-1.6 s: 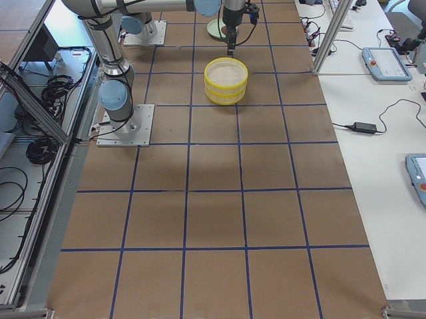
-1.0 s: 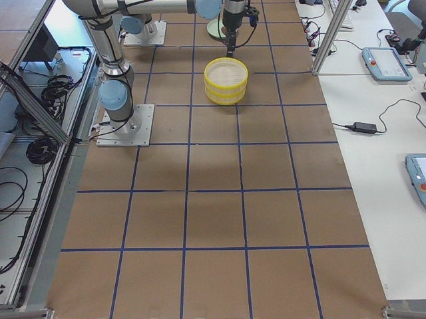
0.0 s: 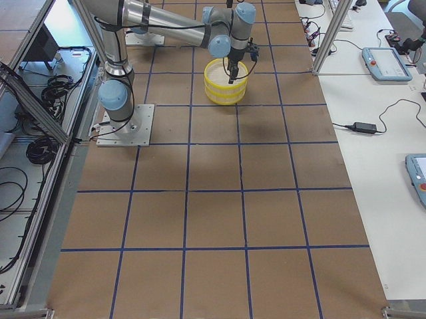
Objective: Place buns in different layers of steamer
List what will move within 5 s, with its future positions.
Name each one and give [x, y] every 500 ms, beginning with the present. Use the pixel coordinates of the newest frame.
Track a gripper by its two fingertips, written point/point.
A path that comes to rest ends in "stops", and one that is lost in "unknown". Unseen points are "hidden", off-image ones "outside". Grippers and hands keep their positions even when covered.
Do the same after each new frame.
yellow steamer layer: [226, 76] [226, 76] [227, 76] [228, 75] [229, 72] [230, 68] [228, 70] [224, 74] [222, 76] [223, 74] [226, 71]
robot's left gripper: [228, 4]/[228, 12] [226, 9]/[226, 17] [229, 9]/[229, 17] [234, 13]/[234, 20] [234, 20]/[236, 26] [234, 24]/[235, 27] [237, 20]/[237, 20] [240, 28]/[240, 28] [235, 53]/[235, 53] [229, 65]/[231, 67] [231, 51]/[237, 59]
robot's right gripper: [229, 70]/[230, 83] [230, 80]/[231, 92] [230, 86]/[230, 93] [230, 86]/[230, 88] [231, 81]/[231, 82] [232, 80]/[233, 82] [231, 84]/[232, 86] [228, 91]/[228, 92] [227, 92]/[227, 93] [227, 91]/[227, 92] [228, 89]/[228, 90]

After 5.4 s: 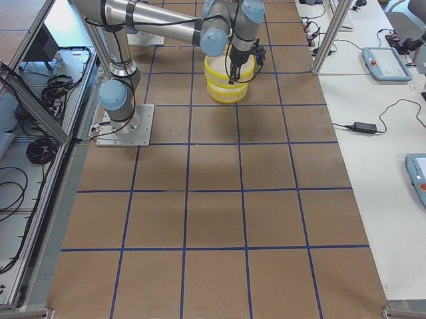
robot's left gripper: [235, 37]/[239, 46] [235, 24]/[236, 33] [230, 23]/[229, 30] [227, 25]/[226, 32] [225, 28]/[225, 32] [225, 24]/[225, 25] [224, 14]/[224, 15] stops

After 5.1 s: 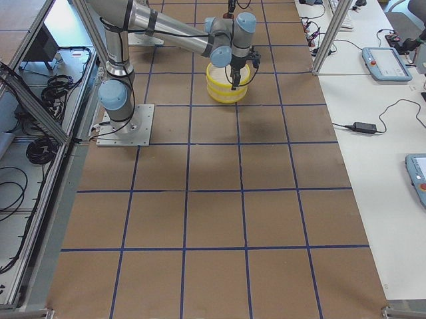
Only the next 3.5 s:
brown bun: [228, 16] hidden hidden [233, 76] stops
robot's left gripper: [227, 13]/[227, 14] [230, 28]/[231, 29] [230, 53]/[231, 53] [229, 48]/[235, 53] [227, 19]/[230, 28] outside outside outside
robot's right gripper: [231, 81]/[232, 91] [233, 62]/[234, 75] [232, 54]/[232, 67] [230, 51]/[230, 64] [229, 49]/[229, 62] [228, 47]/[228, 60] stops

